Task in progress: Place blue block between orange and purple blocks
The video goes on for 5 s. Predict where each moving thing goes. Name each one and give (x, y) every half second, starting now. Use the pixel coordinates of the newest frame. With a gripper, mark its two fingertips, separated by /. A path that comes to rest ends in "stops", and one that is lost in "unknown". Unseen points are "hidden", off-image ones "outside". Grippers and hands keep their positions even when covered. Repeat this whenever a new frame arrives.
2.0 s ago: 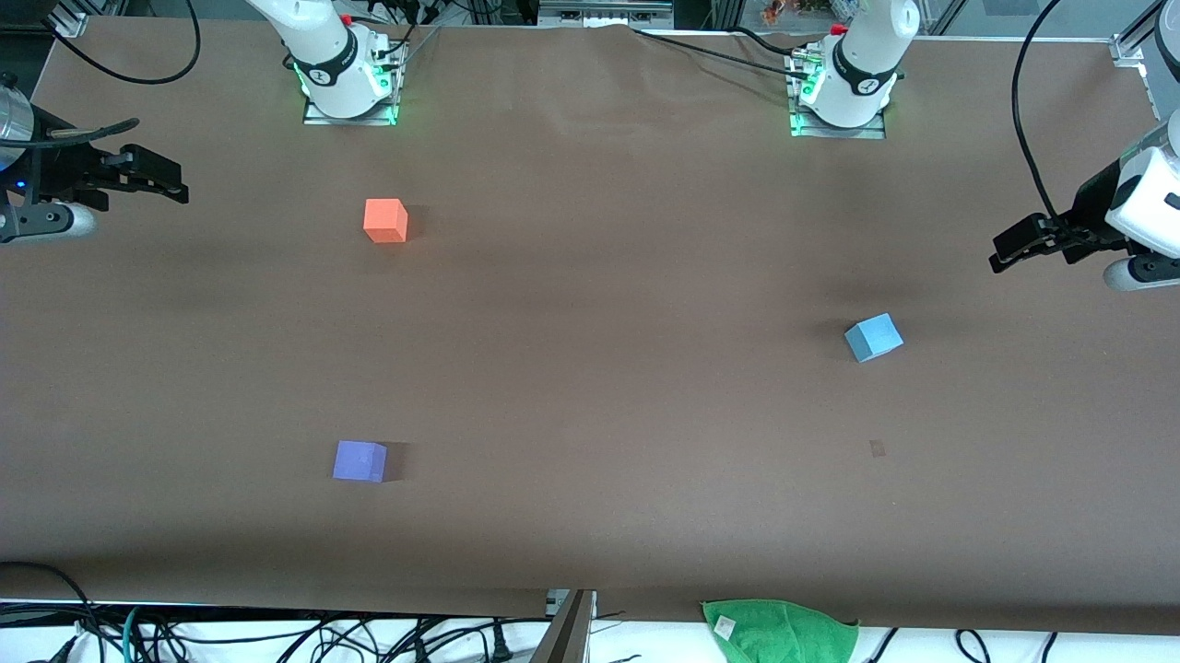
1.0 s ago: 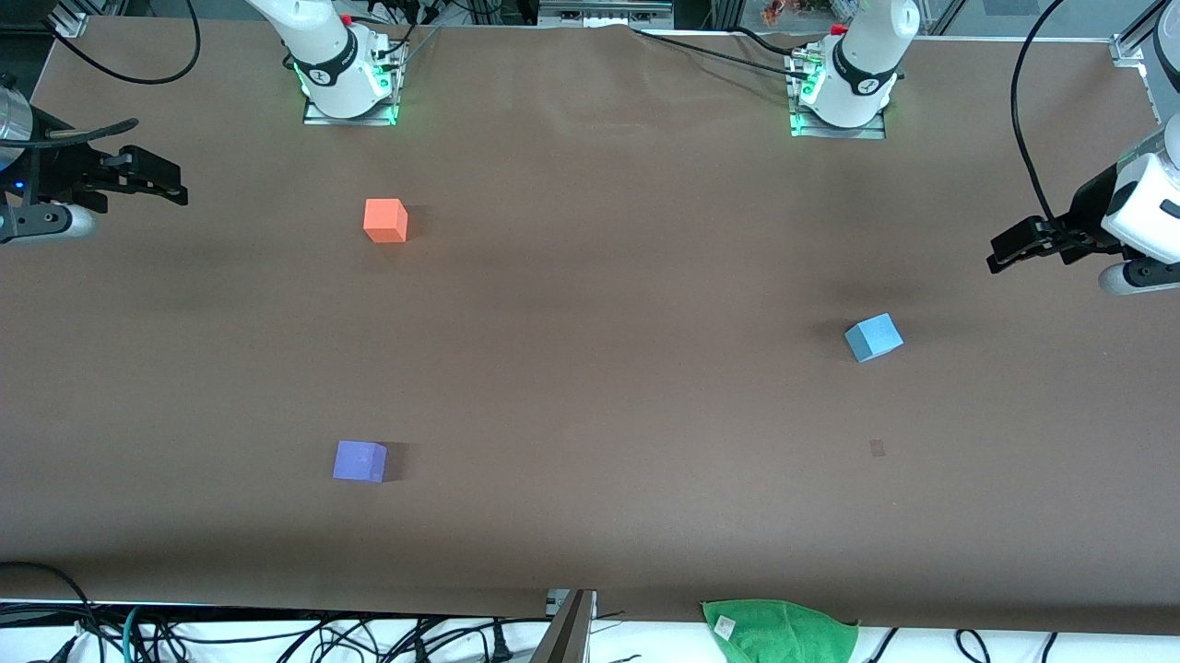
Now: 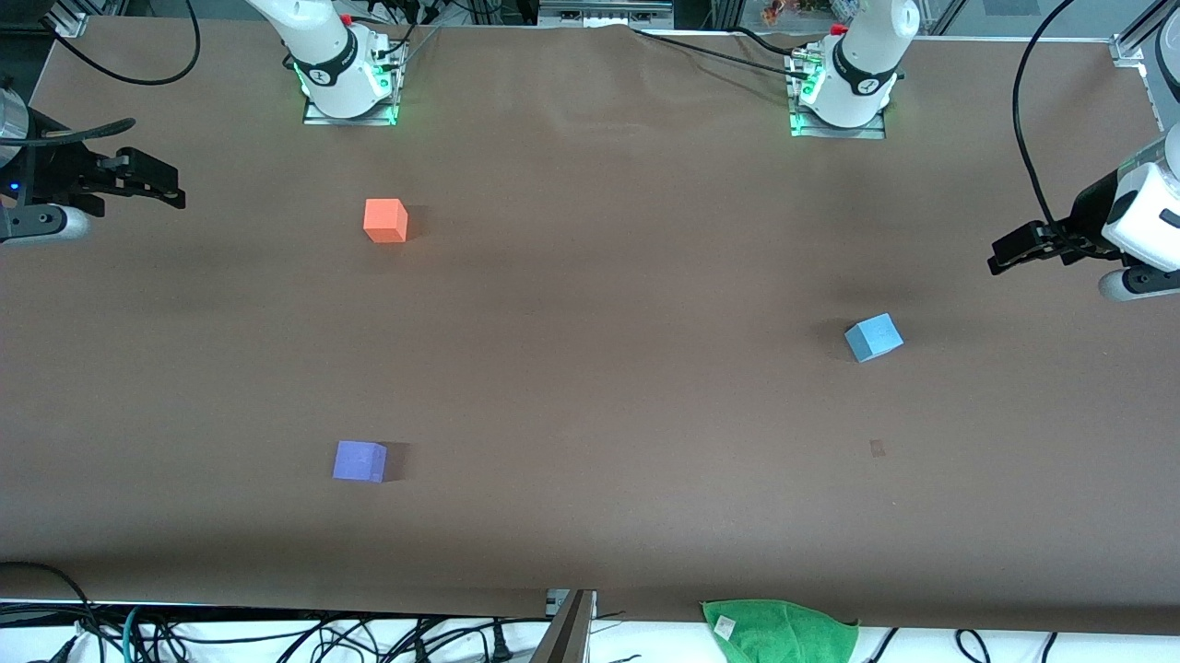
robot's left gripper: (994, 267)/(1060, 258) (993, 266)/(1059, 256) (982, 268)/(1047, 258) (908, 322)/(961, 314) (852, 350)/(897, 338) (849, 349)/(895, 337) (855, 347)/(903, 335) (856, 334)/(904, 322) (858, 336)/(889, 328) (779, 338)/(809, 327) (601, 284)/(631, 274)

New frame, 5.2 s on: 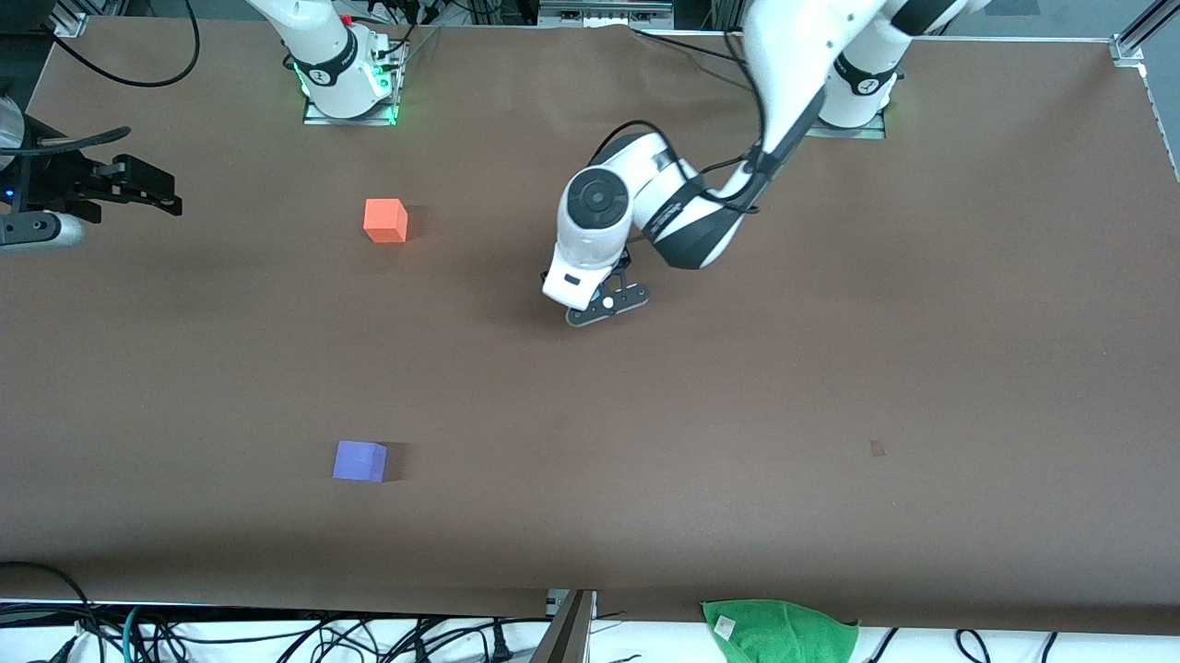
robot's left gripper: (568, 288)/(597, 278) (571, 299)/(604, 285) (636, 333)/(686, 309) (848, 345)/(907, 326) (963, 304)/(1026, 295) (997, 274)/(1061, 264) (1009, 261)/(1075, 250) stops
robot's right gripper: (102, 215)/(176, 208) (99, 215)/(173, 209) (110, 231)/(182, 225) (198, 267)/(264, 253) (372, 319)/(430, 299) (518, 326)/(568, 306) (568, 325)/(612, 304) (577, 317)/(620, 295) (573, 313)/(615, 292) (577, 302)/(618, 282) (579, 312)/(606, 300)

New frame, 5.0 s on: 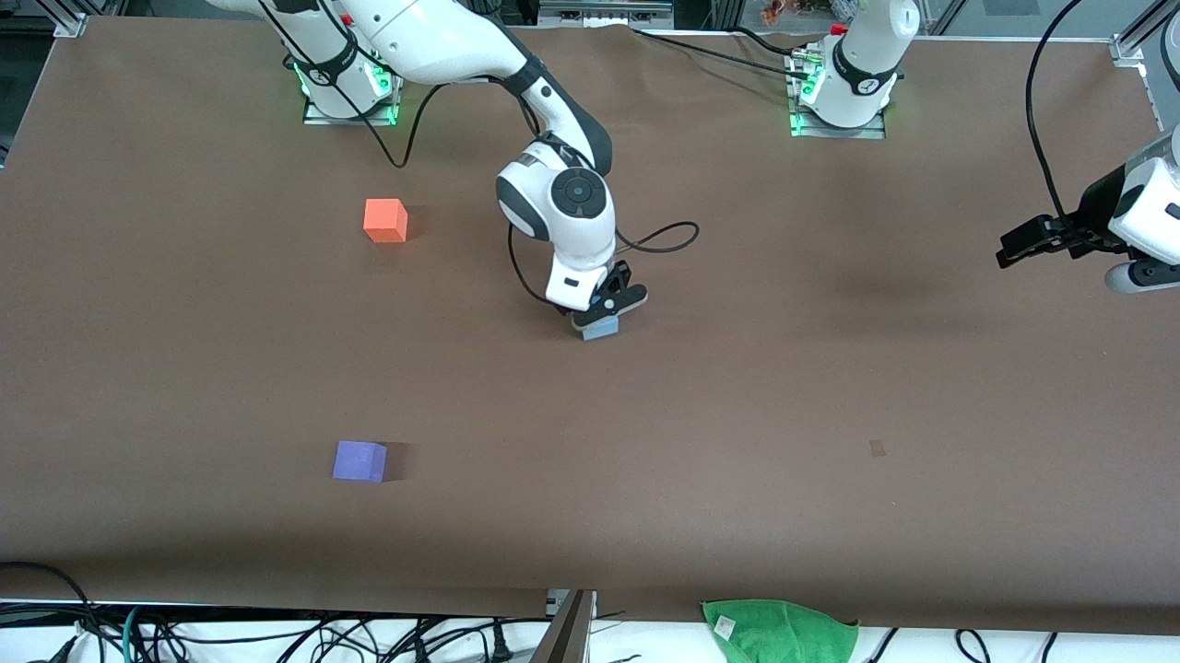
light blue block: (596, 317) (507, 353) (402, 364) (385, 349) (376, 339) stops
robot's left gripper: (1002, 261)/(1068, 251) (1001, 261)/(1067, 251) (999, 261)/(1066, 251) (995, 260)/(1062, 252) (994, 261)/(1061, 252) (993, 260)/(1059, 252) (986, 259)/(1052, 252) stops
robot's right gripper: (578, 313)/(605, 301) (489, 343)/(521, 337) (383, 358)/(416, 355) (357, 340)/(387, 337) (360, 331)/(390, 329) (348, 333)/(394, 327) (308, 334)/(366, 324) (238, 315)/(306, 308) (166, 291)/(240, 285) (146, 241)/(219, 232) (66, 189)/(146, 185)

